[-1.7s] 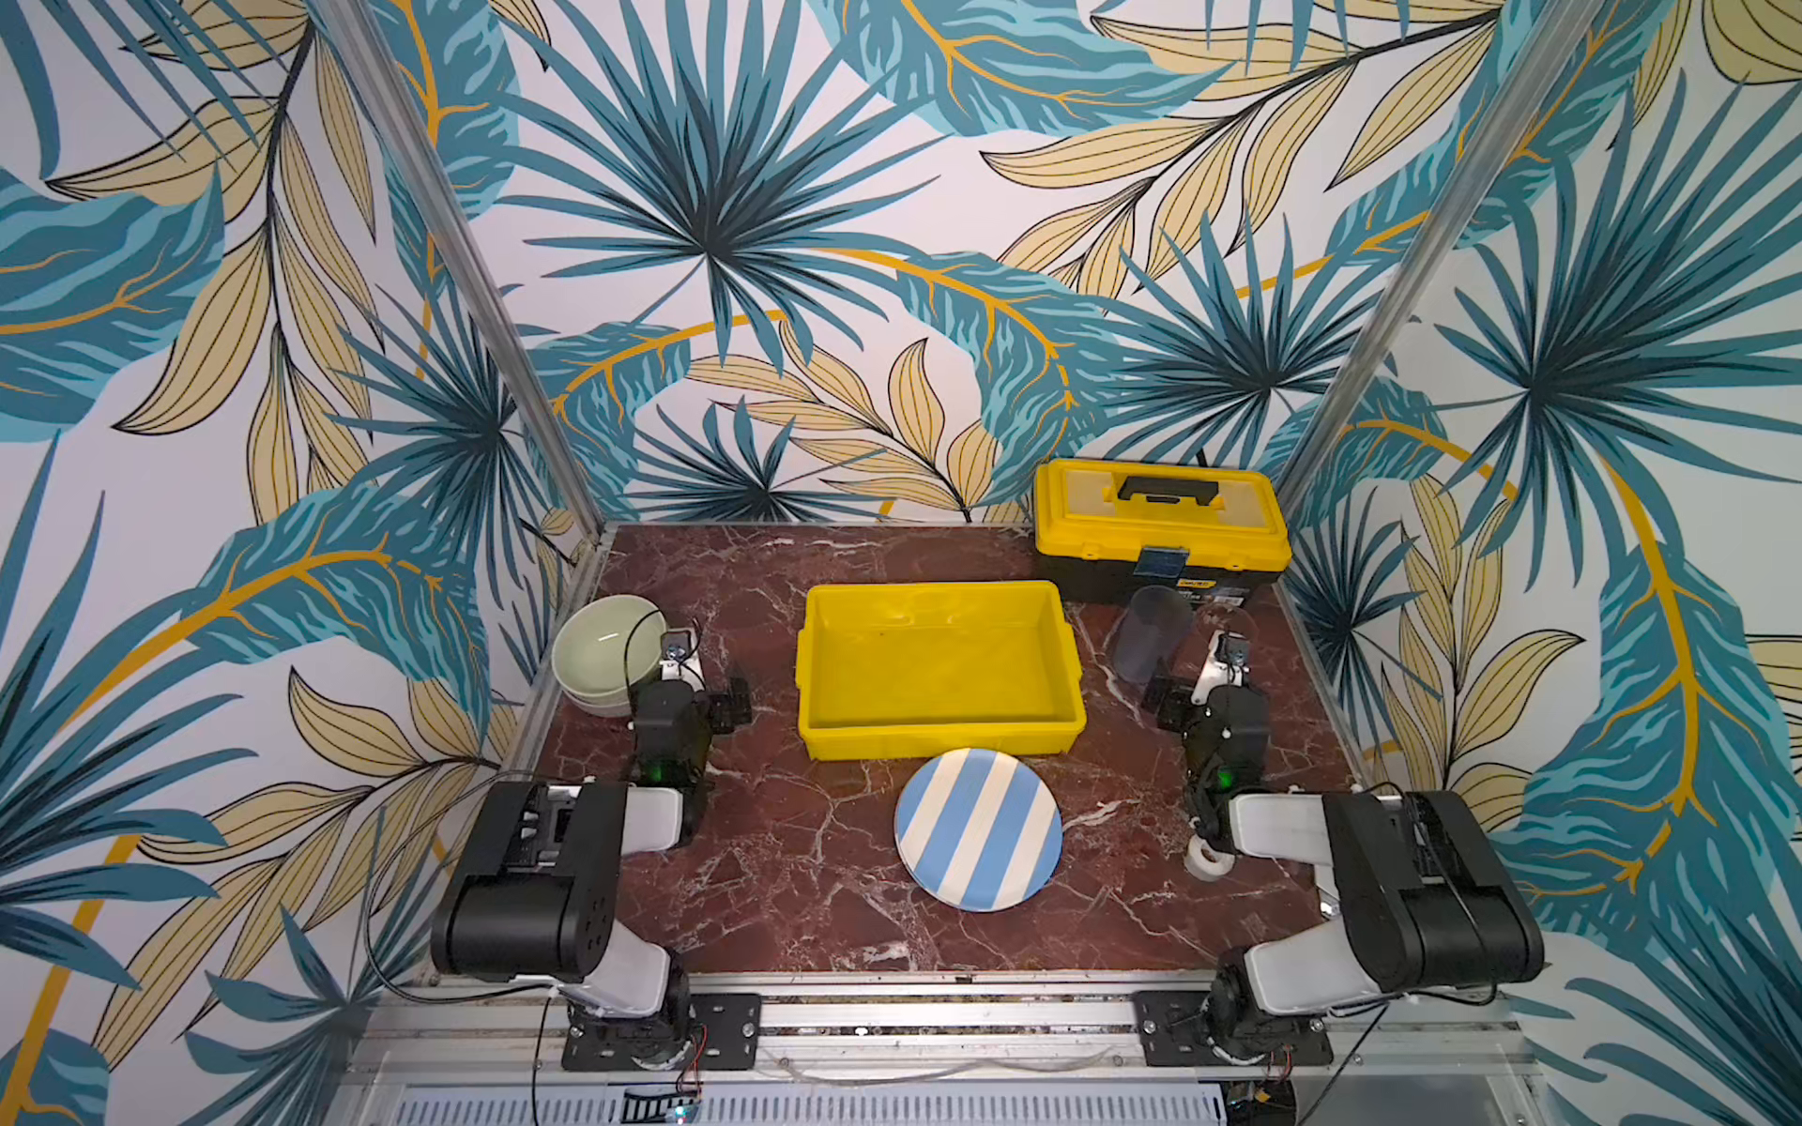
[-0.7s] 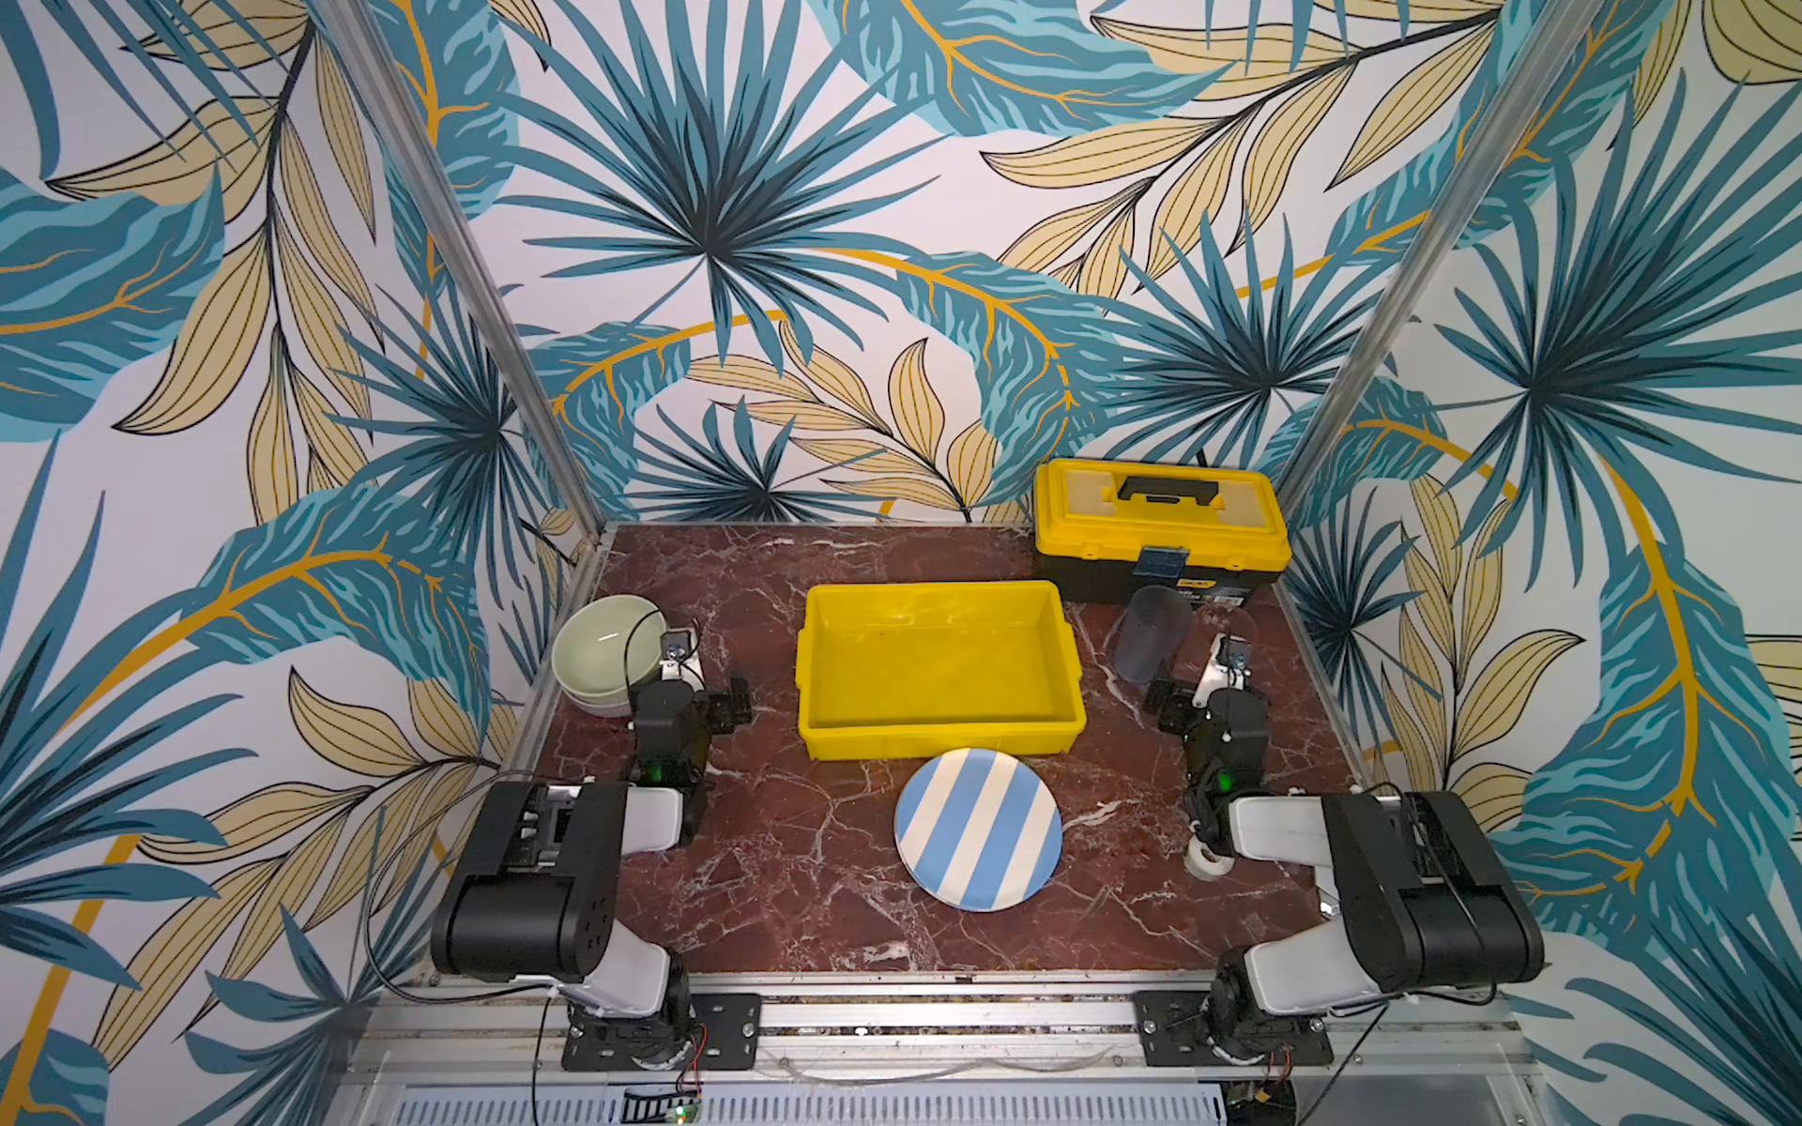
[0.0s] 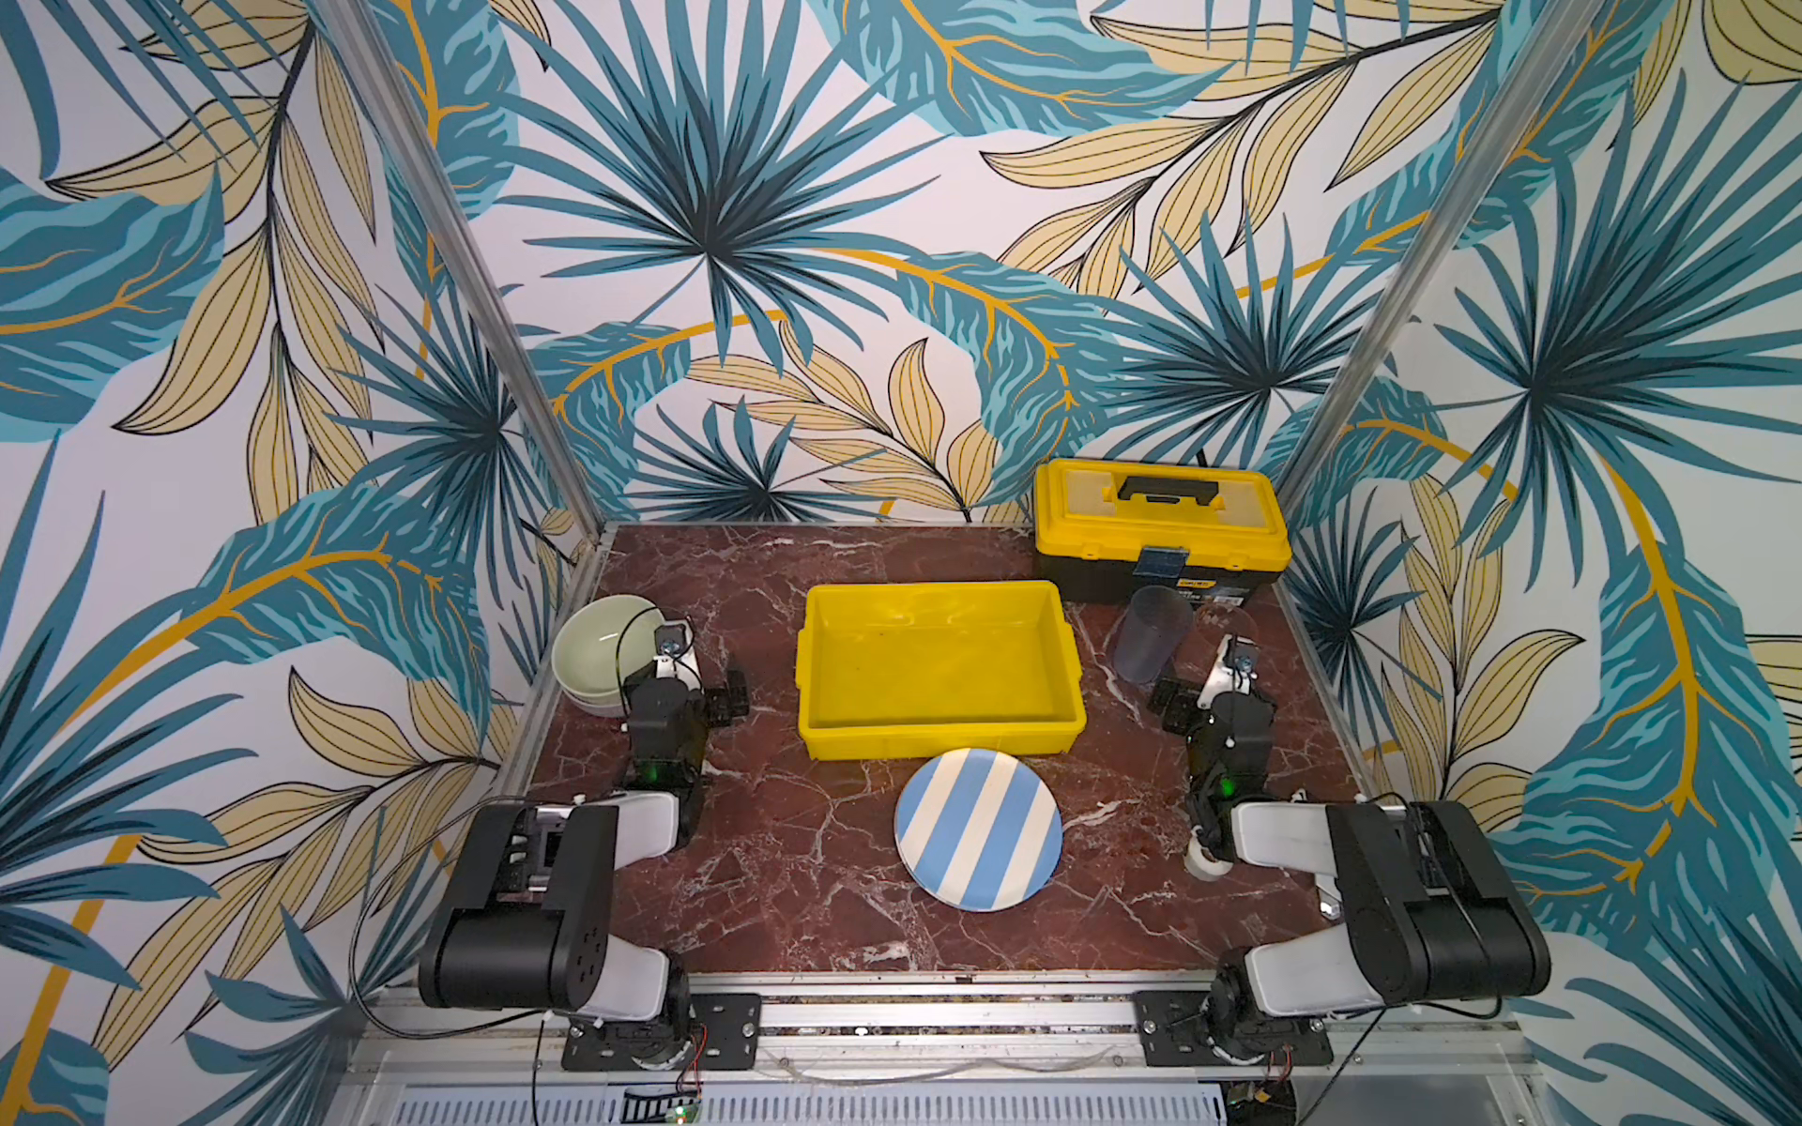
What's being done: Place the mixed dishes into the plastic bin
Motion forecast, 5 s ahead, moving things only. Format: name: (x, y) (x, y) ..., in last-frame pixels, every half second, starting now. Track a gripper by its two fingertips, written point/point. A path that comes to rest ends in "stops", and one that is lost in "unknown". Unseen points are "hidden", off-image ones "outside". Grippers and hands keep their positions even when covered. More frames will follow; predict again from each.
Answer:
robot's left gripper: (659, 662)/(730, 657) (653, 665)/(727, 658) (674, 629)/(747, 622) (731, 667)/(795, 665) (824, 728)/(865, 732) (882, 773)/(910, 776) (886, 808)/(908, 809) (898, 821)/(916, 821) stops
robot's right gripper: (1172, 663)/(1243, 682) (1186, 651)/(1259, 672) (1183, 655)/(1252, 679) (1152, 683)/(1213, 702) (1117, 706)/(1167, 721) (1079, 744)/(1121, 755) (1055, 780)/(1091, 789) (1048, 791)/(1080, 800) (1042, 787)/(1072, 796) stops

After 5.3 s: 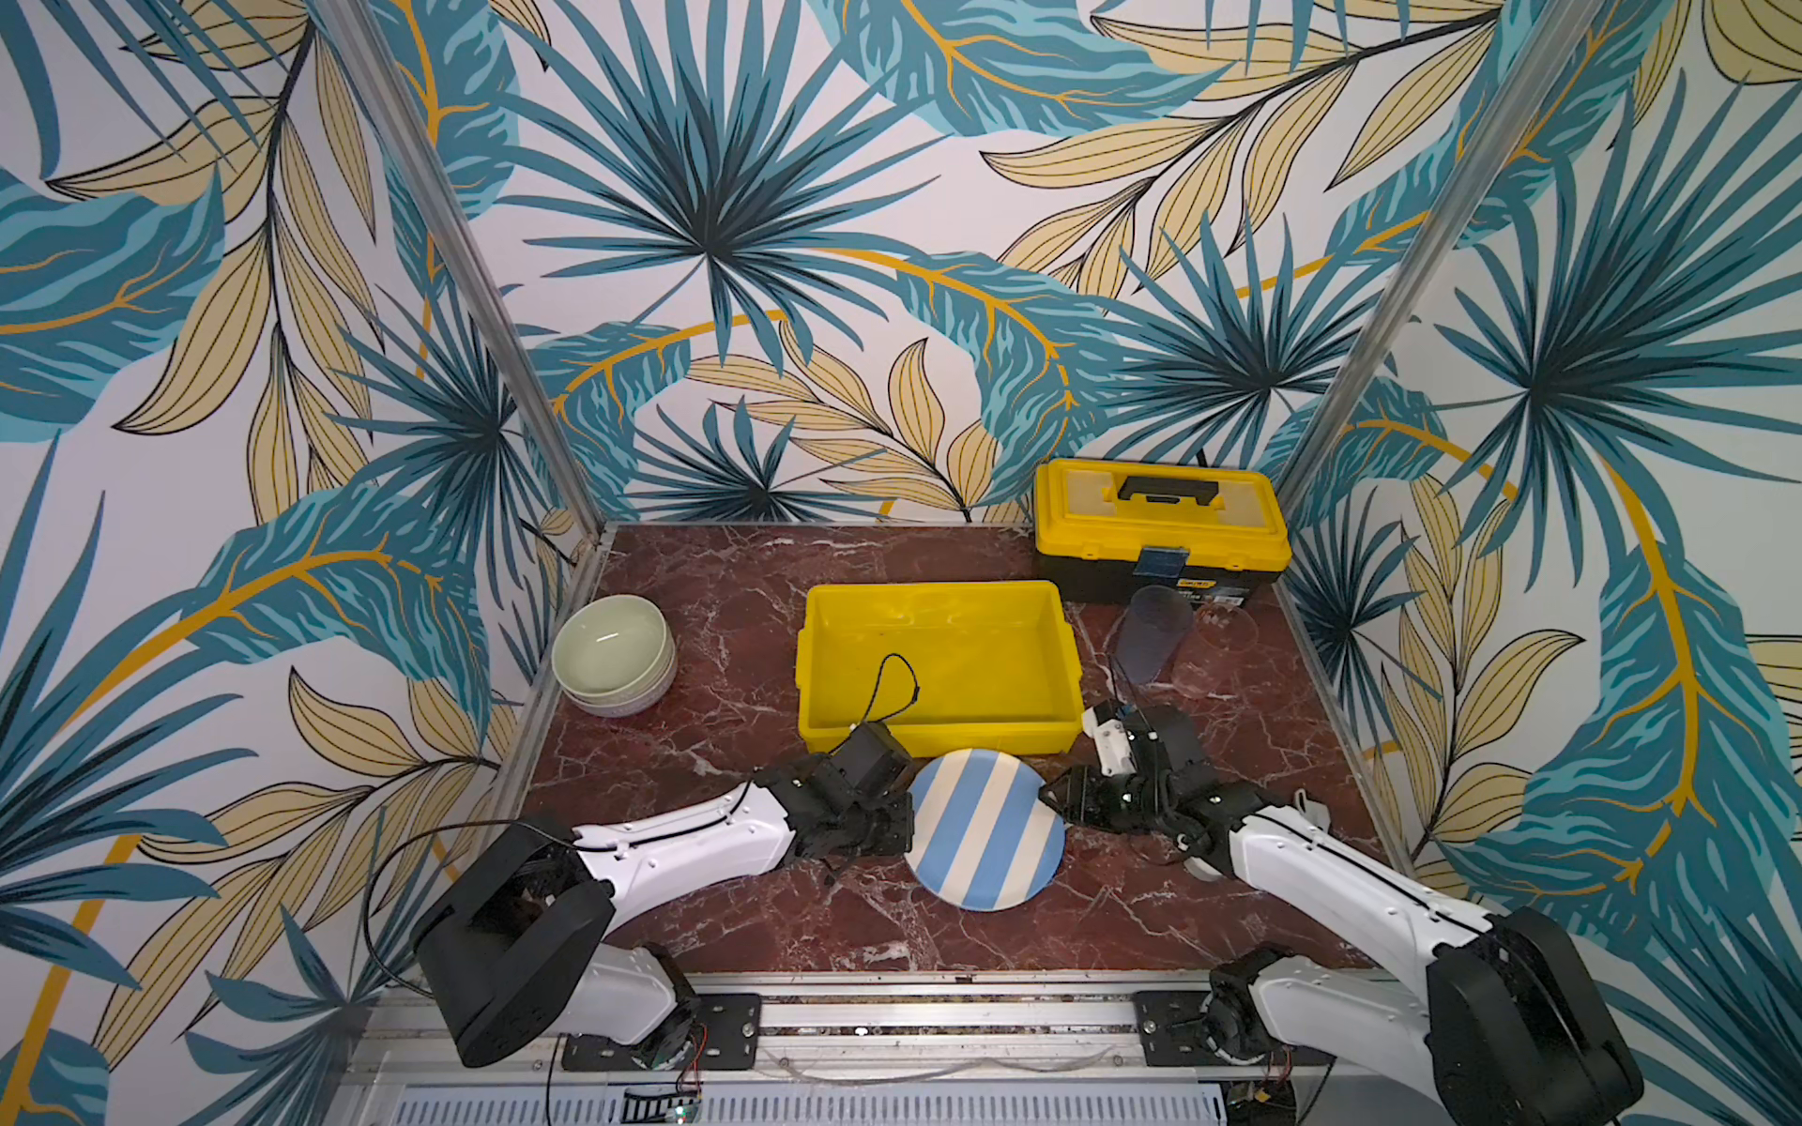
blue and white striped plate: (983, 828) (983, 828) (983, 828) (983, 826) (980, 823) (978, 817) (976, 818) (966, 828) (955, 794) (940, 676) (921, 663)
robot's left gripper: (900, 832)/(912, 832) (901, 832)/(910, 832) (901, 831)/(910, 831) (900, 830)/(907, 830) (897, 827)/(904, 827) (895, 827)/(902, 826) (895, 827)/(902, 827) (889, 796)/(912, 796) (816, 770)/(867, 772) (780, 776)/(835, 777) (772, 777)/(832, 777)
robot's right gripper: (1040, 795)/(1059, 799) (1045, 801)/(1065, 805) (1046, 814)/(1064, 816) (1046, 813)/(1061, 815) (1043, 808)/(1057, 810) (1022, 792)/(1031, 795) (1024, 793)/(1027, 794) (1015, 800)/(1017, 801) (1008, 760)/(1009, 761) (994, 652)/(996, 652) (986, 606)/(988, 606)

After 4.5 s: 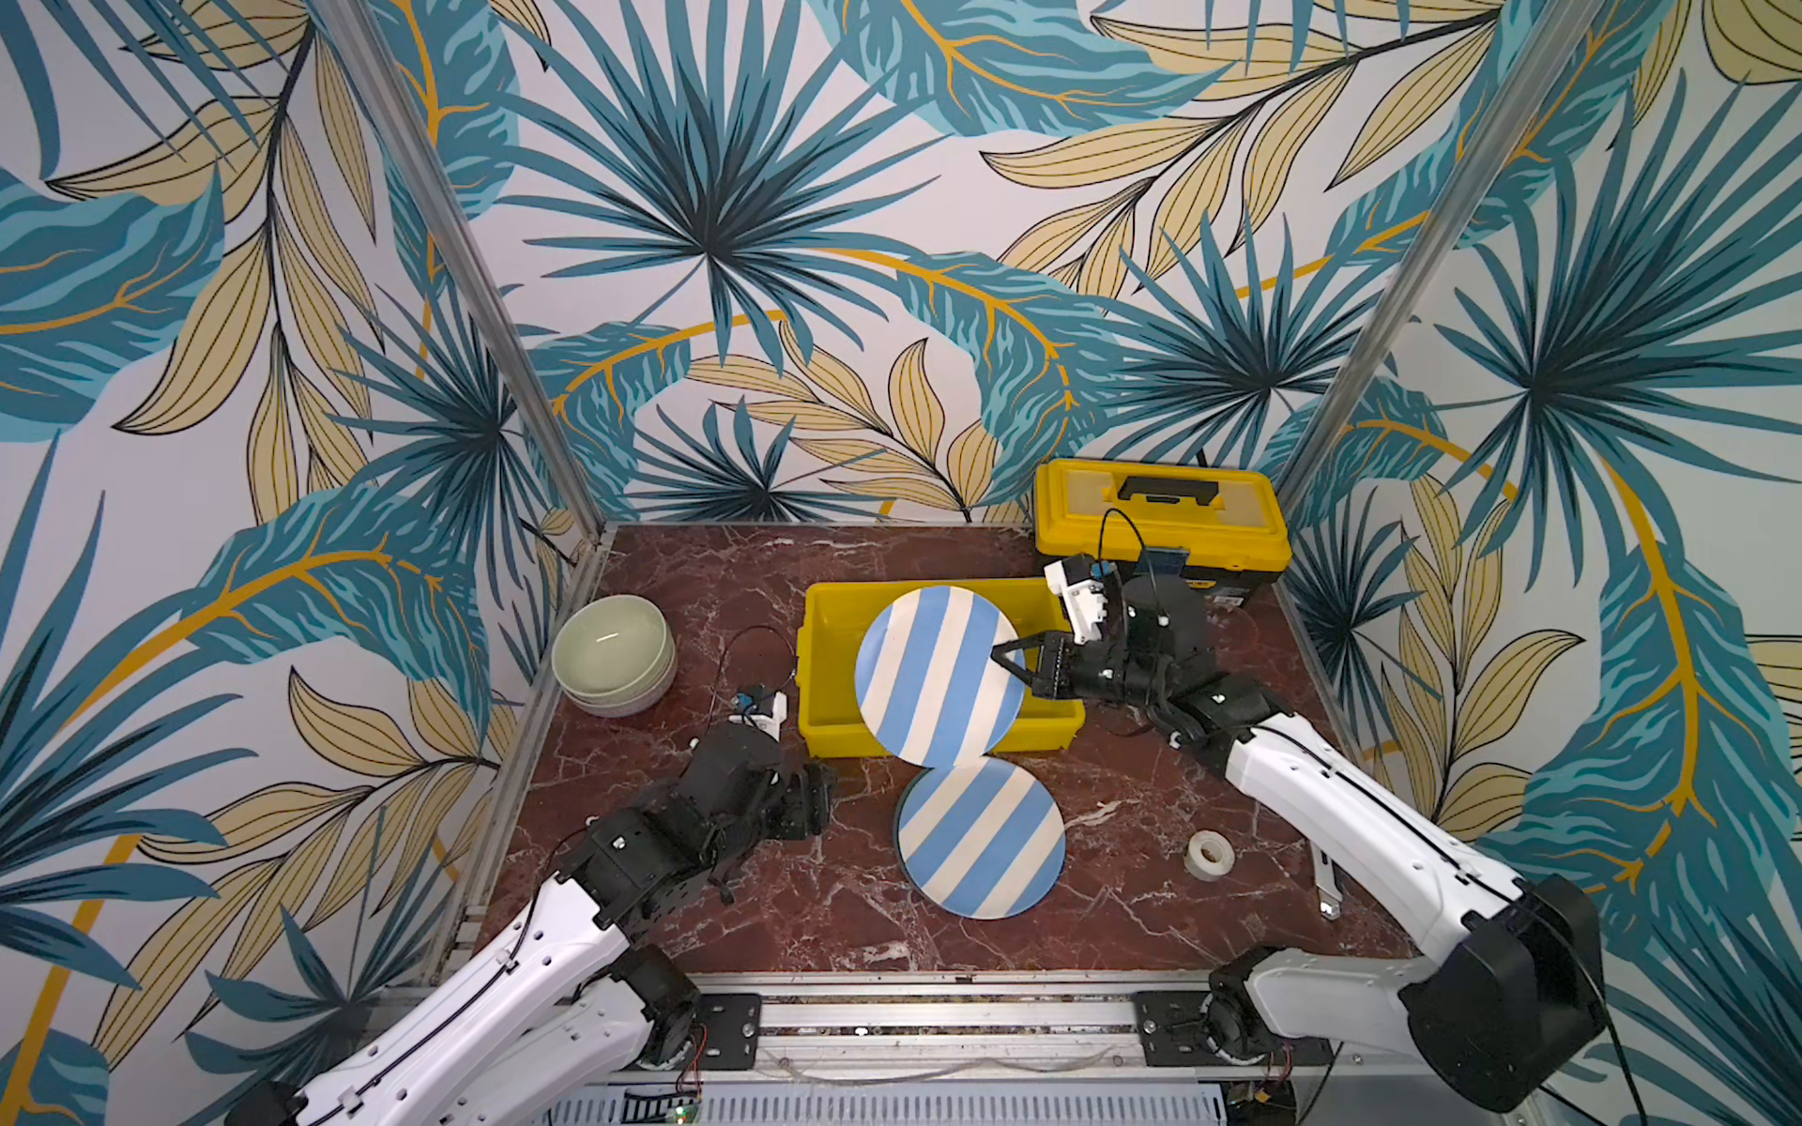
blue and white striped plate: (940, 676) (921, 663) (902, 650) (887, 645) (884, 666) stops
robot's left gripper: (780, 776)/(835, 777) (772, 777)/(831, 777) (753, 778)/(821, 779) (737, 775)/(812, 775) (737, 773)/(813, 774) (737, 774)/(814, 774) (738, 770)/(815, 771) (740, 771)/(816, 772) (741, 771)/(817, 772) (748, 767)/(824, 768) (809, 773)/(865, 778)
robot's right gripper: (994, 652)/(996, 652) (986, 606)/(988, 606) (949, 615)/(952, 616) (931, 625)/(933, 626) (927, 650)/(928, 651) (931, 660)/(936, 662) (934, 667)/(951, 671) (936, 675)/(953, 679) (940, 672)/(962, 677) (951, 659)/(983, 663) (990, 671)/(1027, 672)

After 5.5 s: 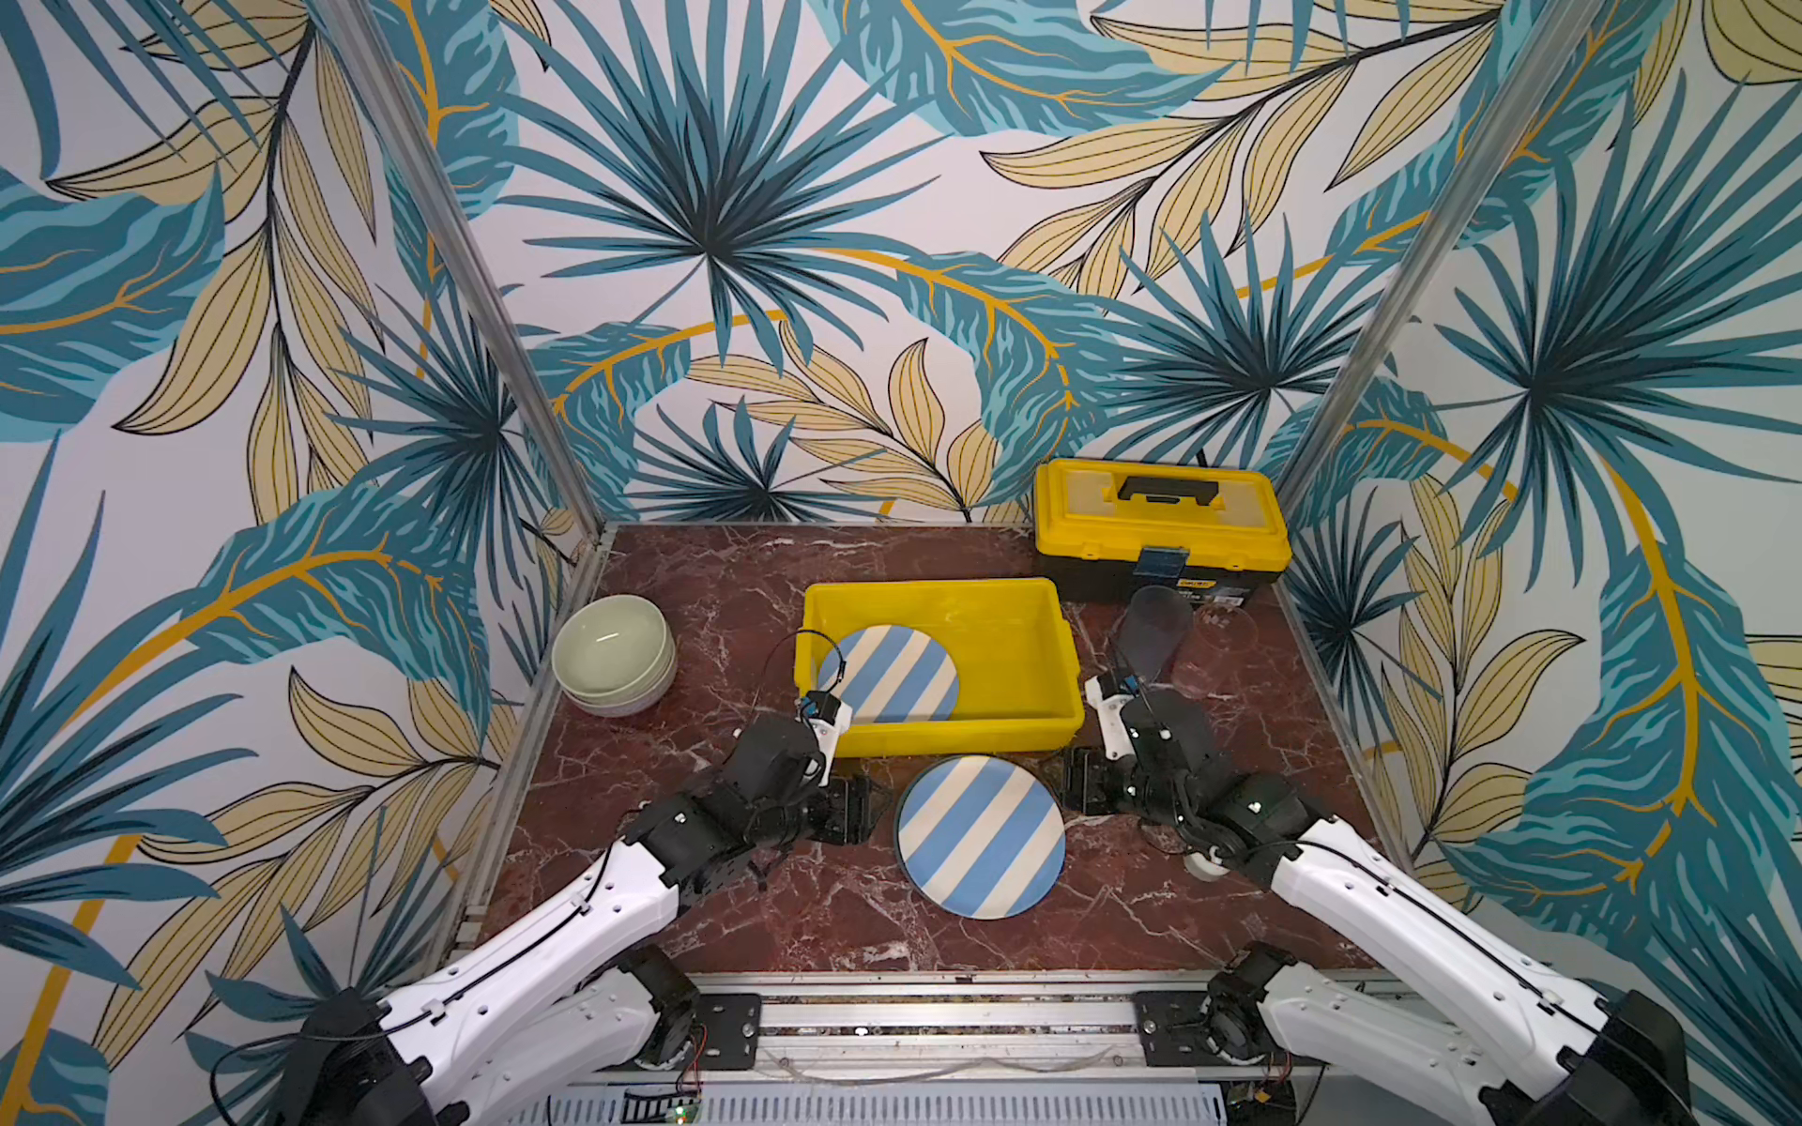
robot's left gripper: (851, 790)/(891, 796) (876, 809)/(905, 815) (886, 825)/(910, 829) (899, 823)/(919, 825) (902, 823)/(920, 825) (907, 824)/(923, 826) (916, 827)/(932, 830) (917, 826)/(933, 828) (915, 823)/(931, 825) (911, 812)/(935, 816) (888, 786)/(932, 794)
robot's right gripper: (1041, 767)/(1082, 766) (1053, 814)/(1094, 818) (1044, 825)/(1083, 829) (1042, 829)/(1080, 834) (1038, 828)/(1076, 832) (1038, 829)/(1075, 833) (1040, 828)/(1072, 831) (1046, 822)/(1067, 824) (1050, 818)/(1063, 820) (1033, 797)/(1036, 797) (1042, 794)/(1044, 794)

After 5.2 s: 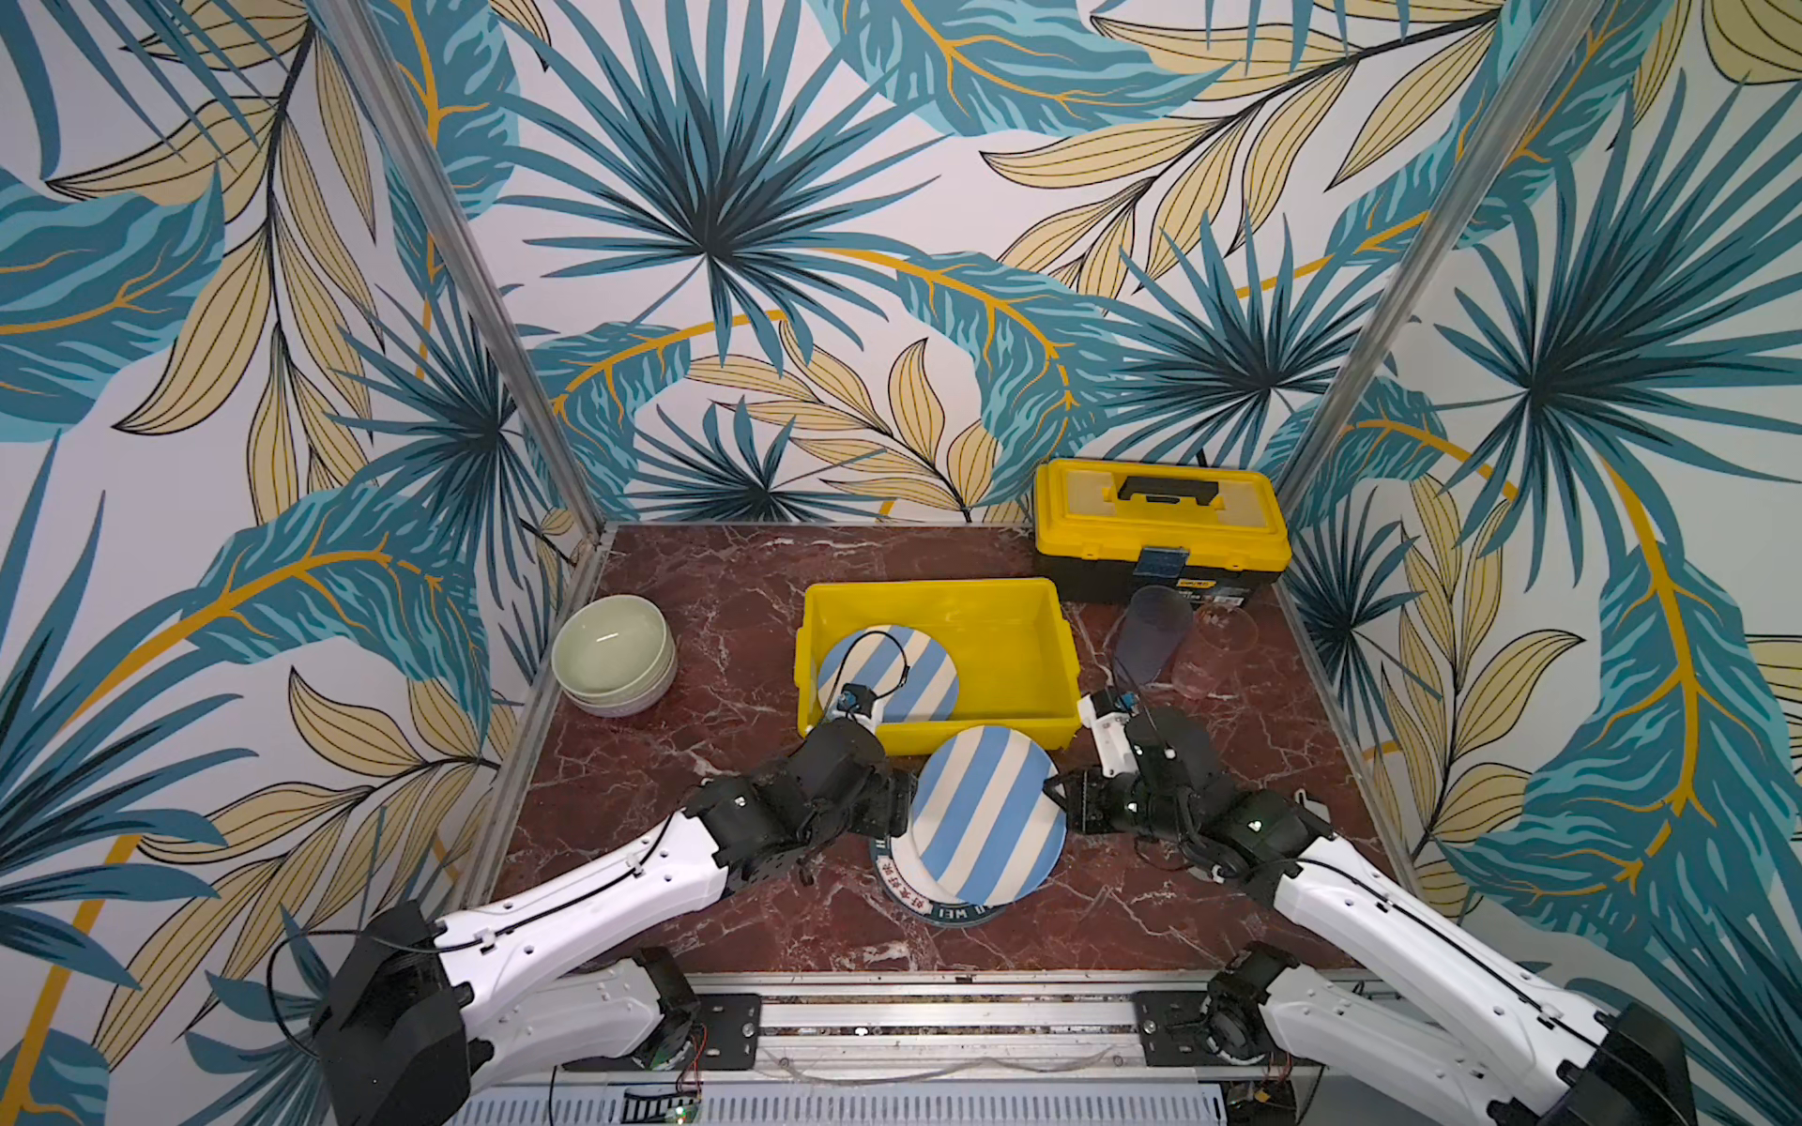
blue and white striped plate: (988, 816) (973, 758) (949, 686) (924, 642) (908, 646) (892, 650) (885, 656) (884, 663) stops
robot's left gripper: (859, 775)/(914, 786) (787, 752)/(860, 767) (773, 761)/(848, 776) (765, 760)/(841, 774) stops
robot's right gripper: (1046, 787)/(1048, 787) (1034, 731)/(1036, 730) (1010, 658)/(1011, 658) (982, 623)/(984, 623) (959, 622)/(961, 623) (944, 633)/(946, 633) (936, 643)/(937, 644) (934, 647)/(936, 648) (933, 647)/(941, 649) (937, 653)/(947, 655) (940, 667)/(952, 670)

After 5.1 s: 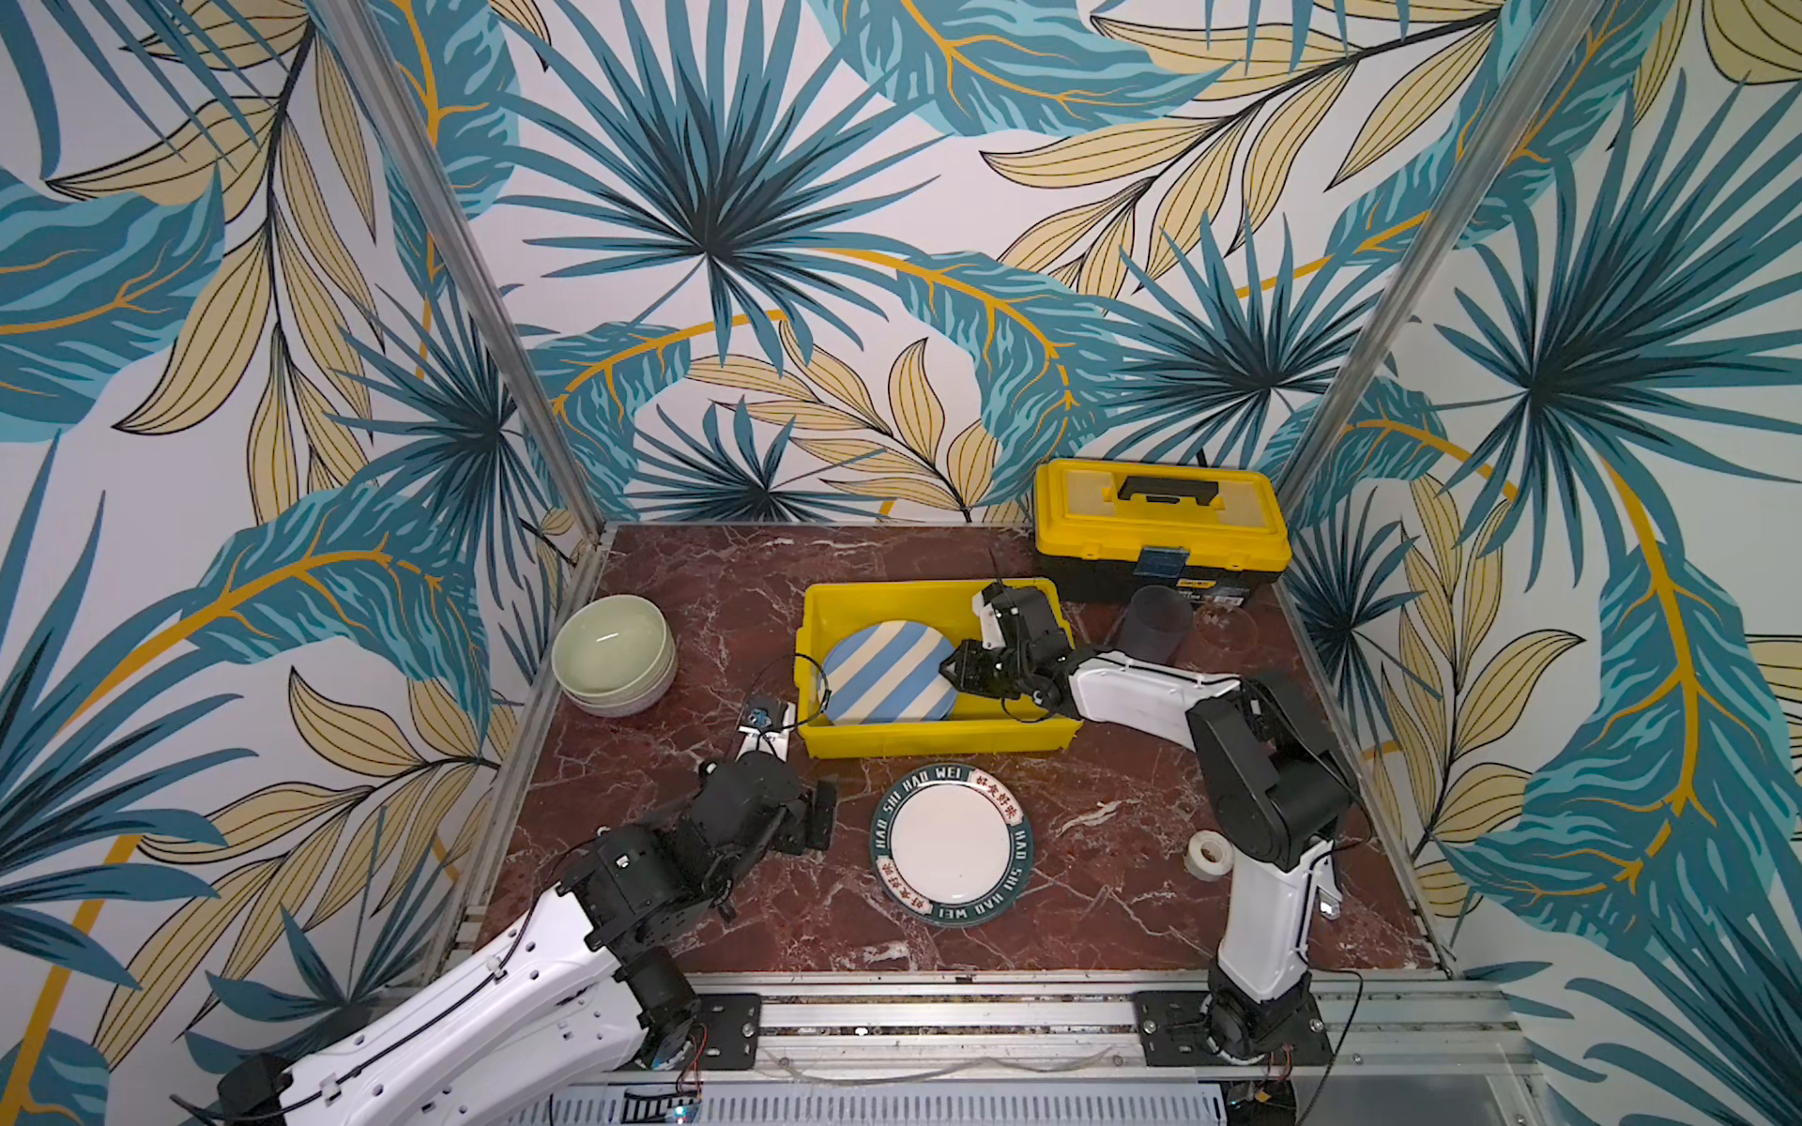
robot's left gripper: (756, 766)/(835, 781) (756, 766)/(835, 781) (756, 766)/(835, 781) (756, 766)/(835, 781) (777, 767)/(852, 785) (815, 786)/(872, 801) (845, 808)/(888, 814) (863, 824)/(897, 825) (869, 838)/(897, 837) (874, 842)/(894, 841) (886, 843)/(898, 843)
robot's right gripper: (941, 668)/(953, 671) (944, 674)/(961, 678) (941, 678)/(958, 681) (937, 674)/(956, 678) (955, 650)/(986, 652) (1009, 678)/(1042, 676) (1035, 788)/(1063, 786) (1040, 831)/(1068, 832) (1035, 834)/(1062, 836) (1027, 828)/(1053, 832) (1021, 828)/(1045, 831)

